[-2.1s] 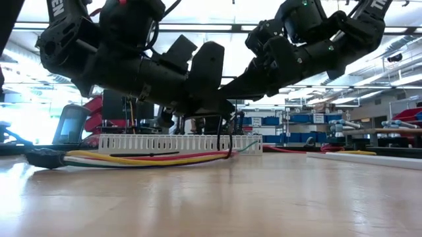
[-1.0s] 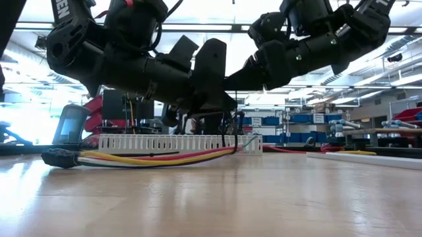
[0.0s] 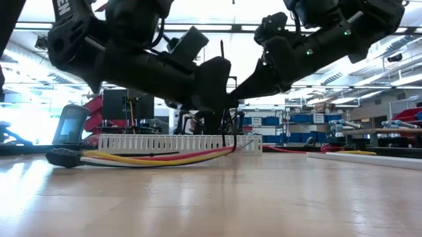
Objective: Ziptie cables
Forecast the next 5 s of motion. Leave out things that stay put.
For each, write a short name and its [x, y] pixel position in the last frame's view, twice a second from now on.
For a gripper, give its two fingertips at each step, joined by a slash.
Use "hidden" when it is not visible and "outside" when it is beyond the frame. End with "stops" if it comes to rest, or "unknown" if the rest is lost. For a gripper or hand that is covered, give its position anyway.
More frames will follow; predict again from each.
multicolored cable bundle: [142, 159] [146, 158] [150, 158] [153, 157] [155, 157] [155, 157] [155, 157] [154, 158] [153, 158] stops
black zip tie: [229, 113] [228, 112] [227, 111] [227, 111] [229, 113] [231, 116] [230, 120] [228, 124] [226, 128] [224, 128] [222, 127]
robot's left gripper: [236, 104]/[237, 104] [230, 101]/[231, 101] [231, 100]/[233, 100] [236, 102]/[239, 102] [233, 107]/[241, 107] [235, 108]/[242, 108] [238, 108]/[239, 108] [233, 116]/[237, 116] [231, 128]/[234, 128] [246, 133]/[249, 133] [227, 118]/[229, 116]
robot's right gripper: [229, 96]/[229, 96] [224, 90]/[226, 91] [221, 81]/[222, 83] [220, 83]/[220, 83] [222, 87]/[222, 87] [223, 91]/[223, 91] [222, 88]/[222, 88] [218, 76]/[218, 76] [231, 69]/[231, 69] [249, 94]/[249, 94] [244, 95]/[244, 95]

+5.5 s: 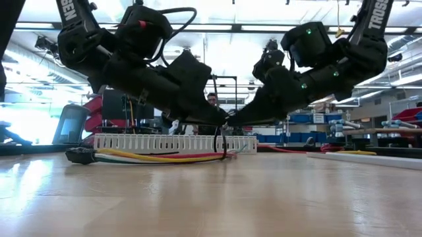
robot's left gripper: [223, 123]/[225, 122] [222, 123]/[227, 120] [224, 115]/[229, 112] [226, 114]/[227, 114] [223, 118]/[223, 118] [224, 117]/[224, 117] [224, 116]/[224, 116] [221, 112]/[221, 112] [219, 99]/[219, 99] [216, 83]/[216, 83] [208, 97]/[208, 97]
robot's right gripper: [229, 121]/[229, 122] [229, 122]/[229, 124] [229, 122]/[229, 124] [218, 126]/[218, 128] [214, 126]/[215, 129] [213, 123]/[214, 125] [212, 129]/[212, 129] [224, 152]/[224, 152] [233, 164]/[233, 164] [244, 145]/[244, 145] [217, 135]/[218, 136]

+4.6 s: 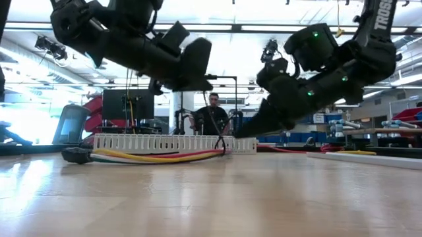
black zip tie: [217, 129] [214, 133] [214, 132] [213, 129] [211, 126] [212, 124] [212, 122] stops
black zip tie: [145, 154] [145, 154] [145, 154] [145, 154] [145, 154] [145, 154] [145, 154] [145, 154] [145, 143] [146, 118] [144, 94]
robot's left gripper: [212, 87]/[212, 87] [208, 97]/[208, 97] [208, 96]/[208, 96] [203, 95]/[203, 95] [195, 87]/[195, 87] [199, 92]/[203, 91] [196, 112]/[204, 110] [168, 138]/[174, 142] [159, 161]/[165, 162] [169, 141]/[169, 141] [170, 88]/[170, 88]
robot's right gripper: [234, 135]/[234, 135] [217, 135]/[219, 136] [216, 136]/[218, 137] [220, 142]/[220, 142] [225, 151]/[225, 151] [220, 144]/[222, 144] [240, 116]/[243, 115] [263, 113]/[264, 112] [269, 118]/[269, 118] [267, 113]/[267, 114] [260, 74]/[254, 81]

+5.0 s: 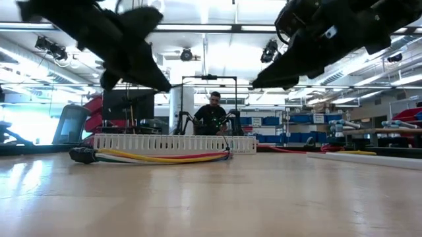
multicolored cable bundle: [149, 157] [149, 157] [149, 157] [147, 158] [148, 148] [150, 136] [155, 132] [154, 131] [149, 129] [151, 131] [154, 134]
black zip tie: [212, 120] [212, 120] [212, 120] [214, 120] [221, 115] [229, 108] [235, 105] [234, 107] [233, 101] [235, 101] [236, 101]
black zip tie: [146, 95] [112, 87] [98, 106] [96, 111] [99, 104] [102, 96] [104, 90] [104, 90] [105, 107] [110, 126] [113, 142]
robot's left gripper: [171, 90]/[171, 90] [139, 57]/[139, 57] [117, 94]/[117, 94] [113, 103]/[113, 103] [115, 96]/[115, 96] [118, 88]/[118, 88] [124, 79]/[124, 79] [123, 79]/[123, 79] [143, 80]/[144, 77] [151, 90]/[154, 79] [128, 97]/[129, 84]
robot's right gripper: [259, 76]/[254, 82] [203, 93]/[199, 95] [131, 140]/[132, 138] [122, 163]/[123, 162] [132, 150]/[132, 150] [117, 122]/[117, 122] [129, 118]/[129, 118] [129, 116]/[129, 116] [116, 113]/[116, 113] [122, 119]/[122, 119] [124, 121]/[124, 121]

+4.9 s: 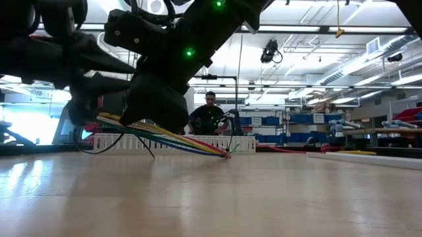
multicolored cable bundle: [153, 133] [157, 138] [163, 147] [170, 156] [169, 155] [176, 152] [190, 147] [197, 146] [199, 145] [197, 145] [195, 145]
black zip tie: [236, 101] [238, 102] [239, 106] [239, 114] [238, 115] [242, 116] [252, 118] stops
black zip tie: [113, 140] [115, 145] [119, 152] [123, 156] [123, 154] [131, 151] [146, 148] [170, 147] [193, 148] stops
robot's left gripper: [136, 86]/[136, 73] [121, 97]/[120, 82] [128, 100]/[128, 92] [126, 107]/[126, 106] [114, 93]/[114, 94] [119, 103]/[119, 103] [115, 120]/[115, 120] [139, 122]/[139, 122] [141, 124]/[144, 121] [132, 140]/[135, 135] [138, 125]/[140, 112]
robot's right gripper: [124, 121]/[124, 121] [124, 121]/[124, 121] [142, 138]/[142, 138] [153, 155]/[153, 155] [149, 153]/[149, 153] [150, 141]/[150, 141] [169, 148]/[169, 148] [178, 135]/[178, 135] [184, 140]/[184, 140] [188, 142]/[188, 142] [179, 137]/[179, 137]

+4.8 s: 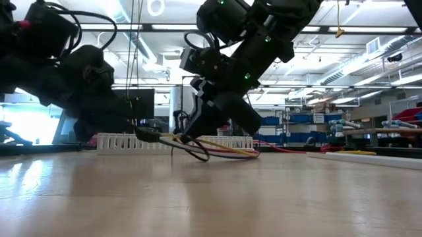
multicolored cable bundle: [195, 145] [195, 144] [198, 155] [196, 154] [207, 153] stops
black zip tie: [192, 147] [188, 147] [206, 149] [202, 149] [210, 150] [201, 151] stops
robot's left gripper: [134, 129]/[136, 117] [139, 138]/[141, 125] [146, 143]/[147, 131] [151, 144]/[156, 133] [153, 147]/[160, 137] [155, 146]/[161, 136] [156, 145]/[162, 134] [157, 143]/[162, 133] [159, 141]/[164, 130] [158, 141]/[164, 130] [155, 145]/[161, 135]
robot's right gripper: [182, 140]/[182, 140] [179, 137]/[179, 137] [191, 150]/[190, 148] [188, 146]/[185, 143] [199, 148]/[197, 145] [202, 124]/[201, 122] [186, 115]/[188, 117] [181, 135]/[183, 136] [184, 141]/[185, 141] [190, 142]/[190, 142] [180, 133]/[181, 134]

